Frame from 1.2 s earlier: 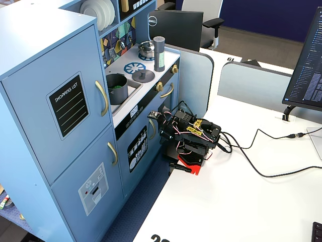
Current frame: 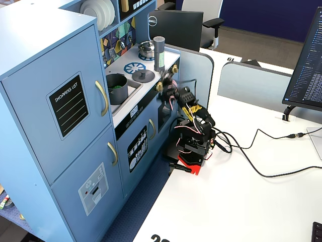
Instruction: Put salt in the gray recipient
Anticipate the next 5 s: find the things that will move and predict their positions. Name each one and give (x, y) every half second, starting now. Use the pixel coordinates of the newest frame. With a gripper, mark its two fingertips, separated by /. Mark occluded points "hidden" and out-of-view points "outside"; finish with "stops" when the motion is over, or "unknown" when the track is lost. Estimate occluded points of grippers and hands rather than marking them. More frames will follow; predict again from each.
gray salt shaker: (159, 54) (159, 54) (159, 54) (157, 53) (148, 50) (139, 46) (124, 55) (110, 65) (109, 67) stops
black robot gripper: (161, 102)/(164, 101) (164, 67)/(172, 66) (156, 60)/(171, 60) (149, 57)/(163, 56) (142, 50)/(153, 52) (136, 42)/(143, 48) (120, 47)/(123, 60) (106, 54)/(106, 71) (104, 57)/(105, 73) (106, 55)/(106, 71) (103, 55)/(104, 71)

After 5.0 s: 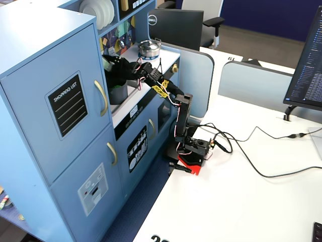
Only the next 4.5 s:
gray salt shaker: (108, 65) (113, 56) (144, 39) (155, 47) (160, 52) stops
black robot gripper: (103, 55)/(104, 71) (107, 47)/(111, 62) (136, 35)/(148, 41) (147, 45)/(159, 46) (152, 50)/(164, 50) (151, 54)/(164, 53) (150, 67)/(165, 66) (154, 111)/(163, 109) (160, 143)/(163, 142) (160, 143)/(163, 142)

